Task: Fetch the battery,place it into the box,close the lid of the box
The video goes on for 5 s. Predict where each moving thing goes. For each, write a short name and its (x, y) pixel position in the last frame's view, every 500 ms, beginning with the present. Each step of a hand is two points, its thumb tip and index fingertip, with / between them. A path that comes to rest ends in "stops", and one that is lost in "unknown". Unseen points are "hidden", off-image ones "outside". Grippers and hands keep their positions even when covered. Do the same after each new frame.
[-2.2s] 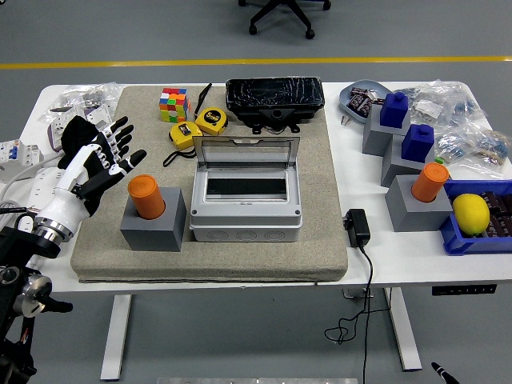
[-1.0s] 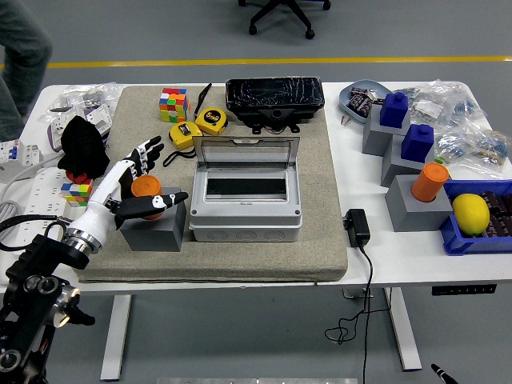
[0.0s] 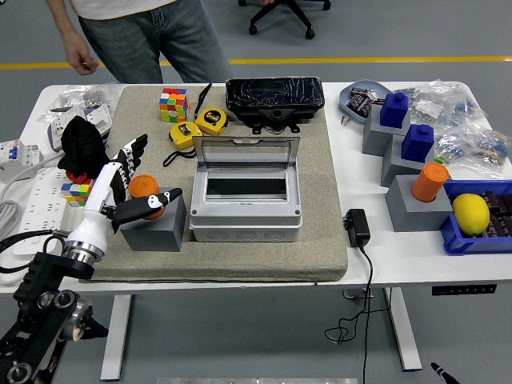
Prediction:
orange cylindrical battery: (147, 197) (147, 197) (148, 197) (149, 197) (149, 198) (147, 199) (145, 200) (143, 200) (141, 198) (140, 193) (139, 186)
left robot hand: (181, 191)/(146, 136) (180, 196)/(151, 150) (185, 197)/(160, 157) (190, 199)/(167, 164) (190, 197)/(171, 175) (183, 191)/(168, 182) (178, 188)/(163, 189) (179, 188)/(162, 187) (181, 186)/(161, 182) (183, 181)/(159, 174) (184, 173)/(158, 166)
human hand on the right: outside (221, 86)/(226, 95) (232, 140)/(230, 155) stops
human hand on the left: (94, 66)/(90, 73) (116, 58)/(111, 65) outside (196, 27)/(195, 34) (192, 35)/(195, 42) outside outside outside outside outside outside

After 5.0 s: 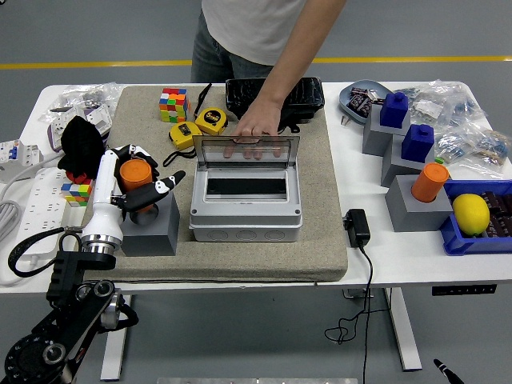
orange cylindrical battery: (139, 186) (181, 166) (239, 178) (248, 174) (254, 177) (252, 178) (246, 175) (245, 172) (245, 173) (250, 183) (252, 187)
left robot hand: (184, 173)/(158, 166) (229, 174)/(206, 158) (279, 204)/(269, 167) (285, 199)/(277, 156) (290, 203)/(282, 158) (292, 204)/(280, 161) (291, 200)/(273, 157) (294, 196)/(272, 152) (299, 195)/(272, 152) (300, 195)/(283, 151) (304, 196)/(292, 150)
human hand on the left: outside (189, 31)/(181, 38) (199, 23)/(197, 29) stops

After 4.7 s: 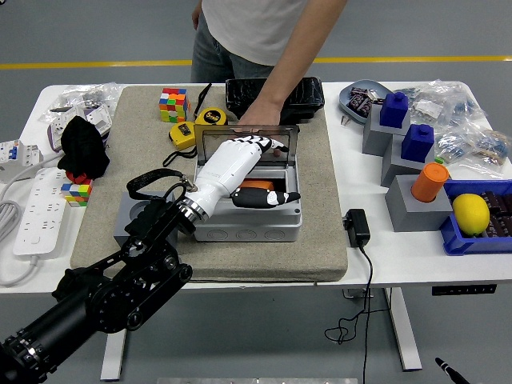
gray box with clear hinged lid: (246, 187) (246, 187) (246, 187) (246, 191) (246, 192) (246, 192) (246, 192) (246, 192) (246, 196) (250, 205) (250, 205)
left robot hand: (300, 196)/(288, 150) (307, 196)/(295, 150) (326, 208)/(314, 170) (342, 135)/(327, 89) (296, 130)/(264, 90) (285, 145)/(250, 105) (287, 155)/(251, 114) (291, 168)/(256, 129) (299, 183)/(268, 145) (305, 202)/(275, 164) (309, 222)/(282, 183)
human hand on the right: (230, 140)/(226, 156) (230, 140)/(226, 156) (230, 141)/(226, 156) (192, 115)/(205, 120) outside outside outside (55, 12)/(63, 16) (143, 70)/(152, 77) (210, 150)/(214, 163) (208, 152)/(220, 167)
human hand on the left: (200, 24)/(198, 30) (198, 24)/(195, 30) (180, 11)/(177, 16) outside outside outside outside outside outside (80, 8)/(78, 14) (83, 21)/(84, 28)

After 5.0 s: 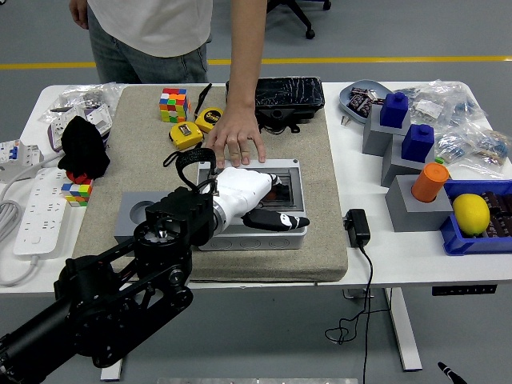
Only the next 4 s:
left robot hand: (309, 222)/(282, 183) (306, 164)/(273, 128) (194, 114)/(189, 89) (126, 102)/(140, 97) (111, 108)/(131, 113) stops
human hand on the right: (208, 152)/(220, 167) (186, 132)/(204, 138) outside outside outside outside outside outside outside

